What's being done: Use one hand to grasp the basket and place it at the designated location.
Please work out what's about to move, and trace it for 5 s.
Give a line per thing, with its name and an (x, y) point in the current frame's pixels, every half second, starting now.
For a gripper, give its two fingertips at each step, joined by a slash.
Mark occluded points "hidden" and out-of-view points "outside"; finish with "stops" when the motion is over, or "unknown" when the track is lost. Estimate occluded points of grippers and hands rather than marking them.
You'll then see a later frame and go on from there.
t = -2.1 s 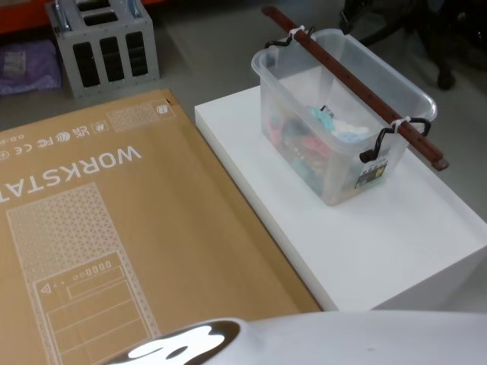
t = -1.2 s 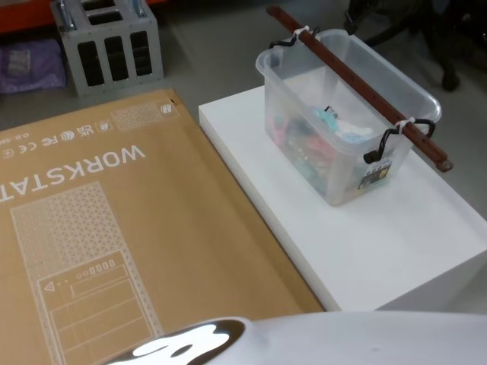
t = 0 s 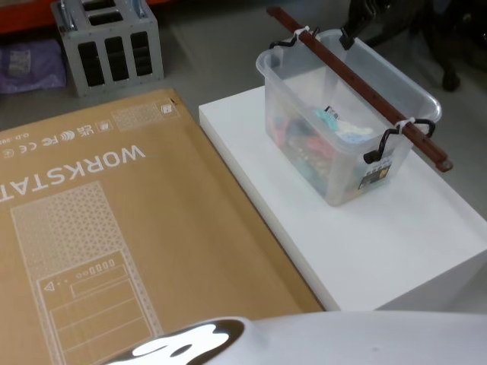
clear plastic basket with brown bar handle: (345, 113) (345, 113) (345, 113) (345, 113) (345, 113) (345, 113) (348, 112) (350, 103) (349, 76) (332, 56) (307, 46)
black two-finger gripper: (346, 48)/(387, 36) (336, 67)/(376, 55) (329, 81)/(370, 69) (329, 89)/(365, 77) (332, 93)/(361, 83) (335, 95)/(358, 87) (342, 91)/(354, 86) (347, 81)/(355, 77) (348, 51)/(357, 47) (332, 26)/(340, 21) (304, 11)/(312, 5)

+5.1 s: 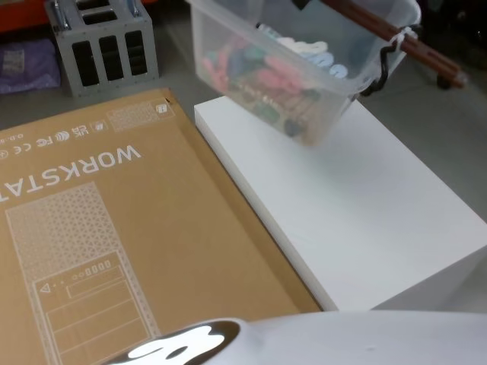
clear plastic basket with brown bar handle: (301, 44) (247, 76) (210, 114) (182, 157) (165, 194) (148, 232) (147, 240) (146, 248) stops
black two-finger gripper: (298, 8)/(306, 2) (254, 46)/(259, 37) (218, 92)/(221, 81) (190, 139)/(192, 128) (173, 178)/(174, 167) (157, 217)/(156, 206) (156, 228)/(155, 217) (155, 239)/(154, 227) (155, 246)/(150, 223) (155, 240)/(145, 202) (156, 220)/(143, 169)

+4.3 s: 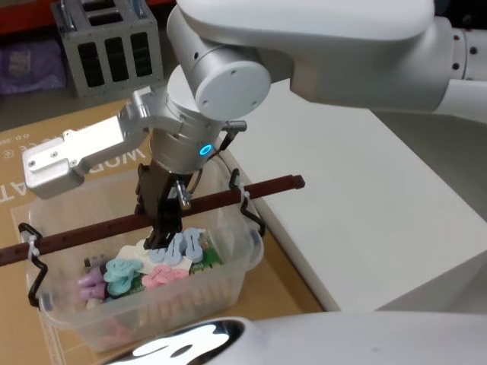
black two-finger gripper: (155, 248)/(145, 215) (156, 228)/(143, 182) (156, 208)/(142, 150) (164, 192)/(151, 133) (164, 189)/(151, 130) (157, 215)/(142, 157) (155, 238)/(140, 181) (158, 248)/(143, 195) (158, 250)/(146, 204) (159, 249)/(149, 212) (157, 238)/(151, 211)

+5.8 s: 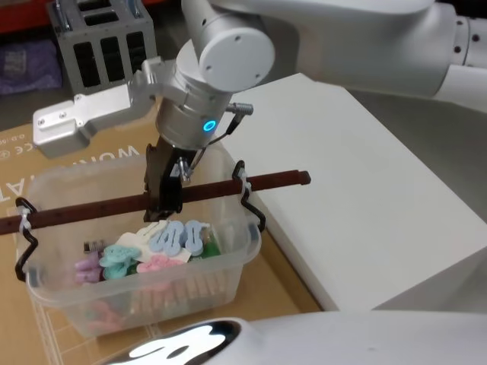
clear plastic basket with brown bar handle: (143, 236) (158, 192) (177, 147) (211, 108) (248, 87) (285, 66) (315, 57) (335, 59) (341, 72) (342, 91) (341, 107)
black two-finger gripper: (155, 221)/(154, 208) (170, 173)/(171, 162) (188, 126)/(192, 116) (222, 85)/(227, 76) (257, 59)/(264, 52) (292, 35)/(300, 30) (316, 28)/(325, 23) (333, 31)/(343, 27) (339, 46)/(348, 42) (339, 64)/(348, 60) (337, 81)/(347, 77)

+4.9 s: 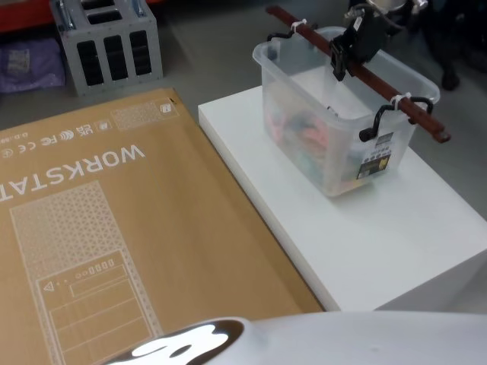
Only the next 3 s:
black two-finger gripper: (339, 79)/(348, 75) (335, 86)/(344, 82) (331, 87)/(350, 80) (328, 76)/(359, 65) (329, 56)/(369, 43) (339, 30)/(380, 17) (342, 27)/(382, 14)

